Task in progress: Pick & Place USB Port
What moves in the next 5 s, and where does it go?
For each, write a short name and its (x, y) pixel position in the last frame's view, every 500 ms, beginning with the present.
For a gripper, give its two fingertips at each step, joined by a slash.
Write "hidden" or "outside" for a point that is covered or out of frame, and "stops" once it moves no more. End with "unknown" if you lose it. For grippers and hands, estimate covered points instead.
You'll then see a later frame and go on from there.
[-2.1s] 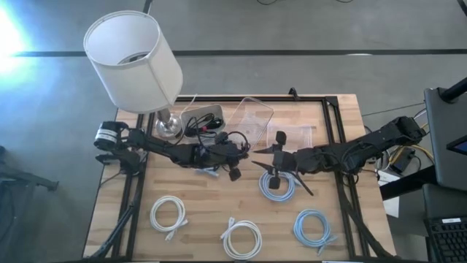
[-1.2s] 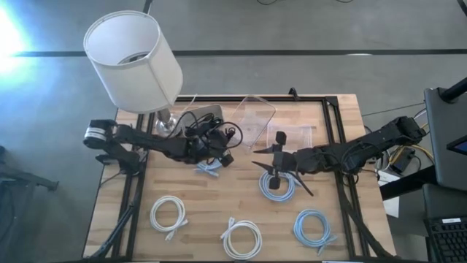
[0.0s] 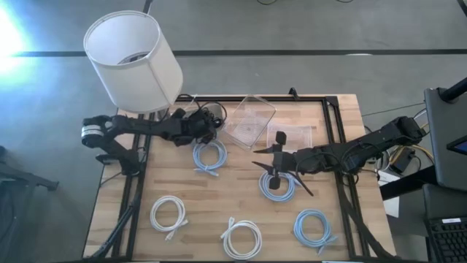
coiled blue cable: (209, 156) (209, 156) (209, 156) (209, 156) (209, 156) (209, 156) (209, 156) (209, 156) (209, 157) (213, 160) (224, 163)
robot's left gripper: (198, 120)/(199, 121) (195, 122)/(197, 124) (194, 122)/(199, 126) (198, 122)/(204, 127) (209, 129)/(215, 134) (215, 143)/(220, 149) (214, 157)/(218, 163) (216, 163)/(219, 169) (215, 164)/(217, 169) (220, 169)/(221, 171) (232, 178)/(233, 180)

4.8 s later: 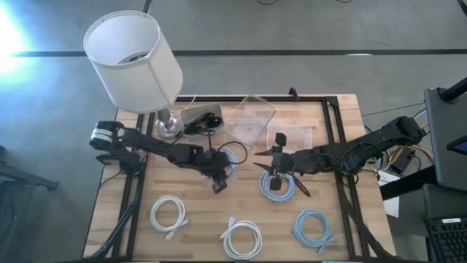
coiled blue cable: (220, 164) (231, 162) (237, 151) (242, 140) (247, 129) (252, 119) (252, 121) (251, 124) (250, 125) stops
robot's left gripper: (228, 175)/(228, 177) (235, 176)/(235, 178) (241, 163)/(241, 165) (250, 154)/(250, 156) (253, 140)/(254, 142) (261, 129)/(261, 131) (261, 128)/(261, 130) (260, 131)/(261, 133) (258, 131)/(260, 135) (257, 127)/(260, 132) (258, 126)/(261, 132)
robot's right gripper: (254, 162)/(255, 155) (255, 163)/(256, 156) (256, 163)/(256, 156) (262, 164)/(263, 157) stops

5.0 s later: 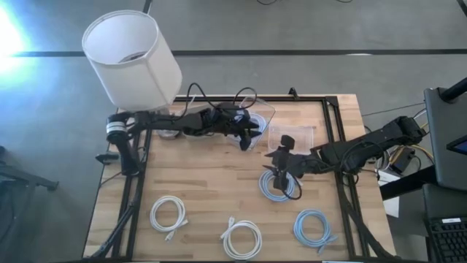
coiled blue cable: (278, 185) (278, 185) (278, 185) (273, 187) (269, 187) (267, 185) (265, 183) (263, 182) (262, 183) (261, 184) (257, 186)
robot's left gripper: (258, 126)/(261, 132) (260, 141)/(261, 148) (259, 144)/(260, 151) (259, 144)/(259, 151) (258, 144)/(258, 152) (258, 144)/(258, 152) (252, 157)/(250, 165) (244, 180)/(239, 187) (244, 176)/(239, 181) (248, 172)/(244, 177) (251, 177)/(246, 182)
robot's right gripper: (263, 165)/(265, 157) (267, 174)/(269, 166) (271, 190)/(273, 185) (263, 199)/(265, 193) (262, 200)/(264, 194) (261, 196)/(261, 196) (264, 198)/(264, 197) (265, 199)/(265, 198) (265, 200)/(265, 199) (263, 201)/(263, 200) (261, 203)/(260, 202)

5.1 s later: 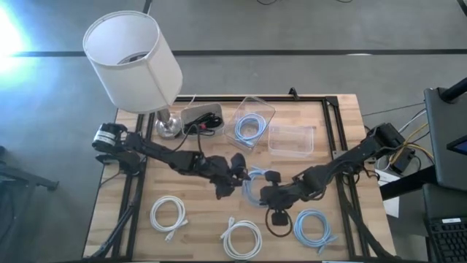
coiled blue cable: (256, 187) (252, 187) (250, 192) (252, 171) (254, 149) (255, 135) (253, 132) stops
robot's left gripper: (251, 179)/(246, 184) (252, 185)/(248, 189) (249, 187)/(249, 187) (248, 184)/(247, 185) (246, 155)/(246, 156) (245, 121)/(246, 122) (245, 115)/(247, 117) (249, 118)/(251, 121) (252, 116)/(255, 122) (261, 122)/(265, 130) (257, 136)/(259, 146)
robot's right gripper: (260, 203)/(260, 202) (256, 205)/(256, 204) (256, 206)/(256, 201) (267, 199)/(267, 192) (273, 205)/(273, 197) (272, 204)/(273, 197) (272, 204)/(273, 197) (272, 204)/(273, 198) (272, 204)/(273, 198) (273, 205)/(273, 198) (284, 214)/(286, 208)

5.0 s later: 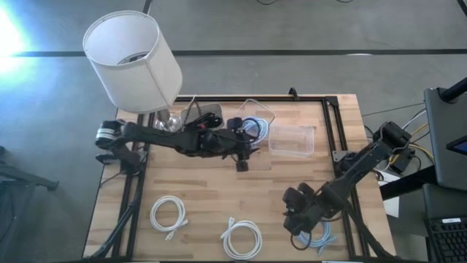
coiled blue cable: (313, 230) (313, 230) (312, 230) (307, 226) (301, 222) (291, 214) (275, 199) (259, 185) (251, 178) (248, 176) (245, 174)
robot's left gripper: (257, 136)/(259, 146) (243, 135)/(245, 144) (243, 135)/(244, 144) (243, 135)/(244, 144) (243, 135)/(245, 144) (244, 157)/(242, 166) (246, 170)/(242, 179) (247, 168)/(244, 177) (247, 169)/(244, 177) (247, 167)/(245, 176) (246, 167)/(246, 168)
robot's right gripper: (284, 214)/(286, 208) (290, 219)/(294, 216) (301, 242)/(306, 239) (300, 244)/(304, 240) (299, 240)/(299, 240) (281, 227)/(281, 226) (269, 202)/(269, 202) (252, 195)/(252, 194) (242, 196)/(242, 196) (236, 197)/(236, 194) (248, 192)/(249, 188)

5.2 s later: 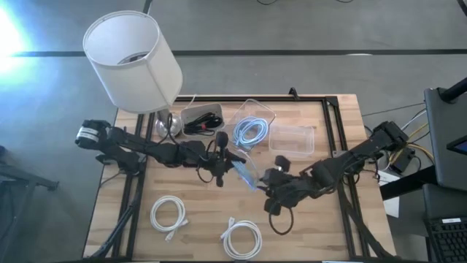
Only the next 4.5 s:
coiled blue cable: (244, 173) (245, 159) (246, 144) (247, 129) (249, 130) stops
robot's left gripper: (246, 160)/(246, 161) (234, 122)/(235, 123) (227, 109)/(227, 109) (241, 116)/(243, 117) (246, 116)/(248, 120) (253, 124)/(255, 129) (251, 121)/(254, 127) (258, 129)/(260, 136) (262, 142)/(263, 151) (238, 158)/(237, 167)
robot's right gripper: (257, 186)/(259, 181) (262, 182)/(264, 176) (261, 173)/(264, 167) (263, 174)/(265, 168) stops

